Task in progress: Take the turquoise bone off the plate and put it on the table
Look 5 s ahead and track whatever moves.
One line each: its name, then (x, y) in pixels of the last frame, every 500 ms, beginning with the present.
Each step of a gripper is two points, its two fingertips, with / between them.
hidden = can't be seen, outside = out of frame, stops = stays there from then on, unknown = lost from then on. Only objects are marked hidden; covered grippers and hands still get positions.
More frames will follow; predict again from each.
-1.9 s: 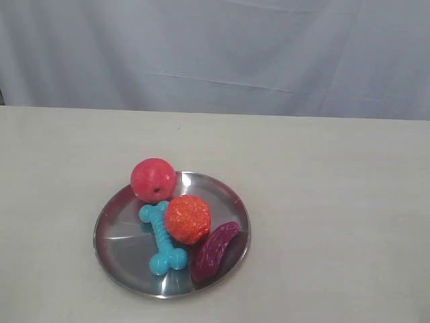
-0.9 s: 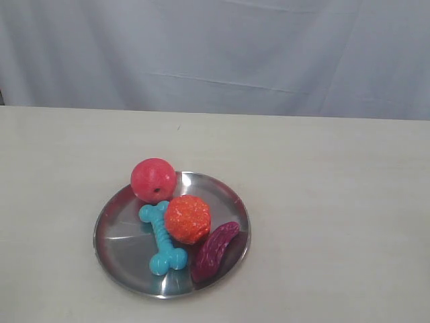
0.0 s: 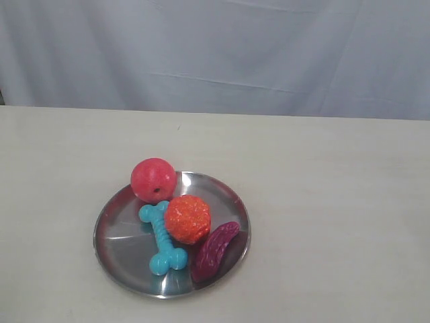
orange toy strawberry: (187, 219) (187, 219) (187, 219) (187, 219) (187, 219) (188, 219) (193, 217) (197, 215) (200, 212) stops
robot's right gripper: outside outside (254, 174)/(254, 174) (184, 230)/(217, 208) (87, 244)/(127, 220) (110, 248)/(144, 224) (135, 234)/(167, 216) (134, 247)/(166, 229) (143, 241)/(173, 222) (143, 241)/(173, 222) (150, 247)/(176, 229)

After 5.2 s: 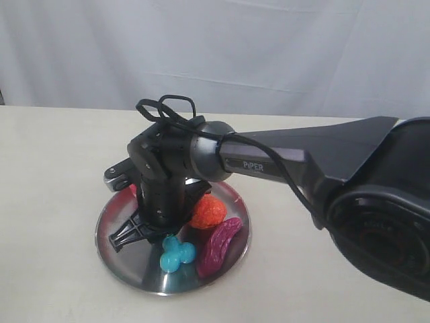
turquoise toy bone: (165, 233) (165, 233) (163, 209) (177, 155) (253, 103) (300, 137) (303, 187) (296, 221) (294, 225) (289, 225) (289, 225)
robot's right gripper: (154, 244)/(172, 232) (155, 243)/(172, 232) (151, 219)/(169, 208) (166, 164)/(185, 152) (240, 113)/(261, 103) (298, 132)/(319, 125) (292, 190)/(310, 183) (285, 226)/(303, 220) (283, 230)/(300, 224) (278, 230)/(295, 225) (277, 230)/(294, 225)

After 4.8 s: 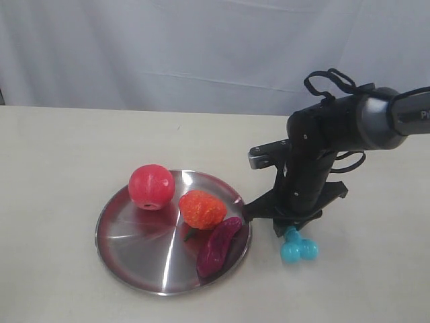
turquoise toy bone: (289, 225) (289, 225) (281, 229) (279, 228) (280, 230) (281, 231) (287, 229) (283, 226) (282, 227) (279, 232) (278, 207)
robot's right gripper: (277, 230)/(295, 225) (277, 230)/(294, 225) (273, 232)/(290, 227) (269, 231)/(286, 226) (270, 235)/(288, 229) (270, 235)/(287, 229) (280, 233)/(297, 227) (278, 233)/(295, 225) (273, 231)/(290, 225) (264, 235)/(298, 221) (268, 204)/(283, 198)

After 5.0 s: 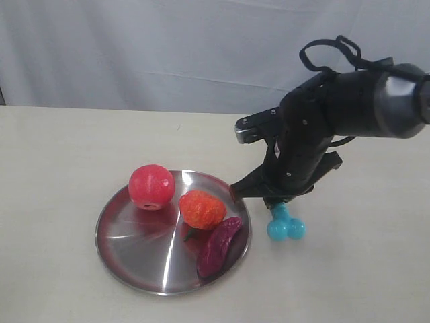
turquoise toy bone: (277, 205) (274, 220) (271, 229) stops
red toy apple: (151, 186) (150, 186) (148, 185) (144, 184) stops
robot's right gripper: (268, 203)/(284, 197) (270, 218)/(296, 208) (286, 178)/(286, 178) (317, 166)/(318, 166) (372, 175)/(373, 175) (396, 159)/(396, 159) outside outside outside outside outside

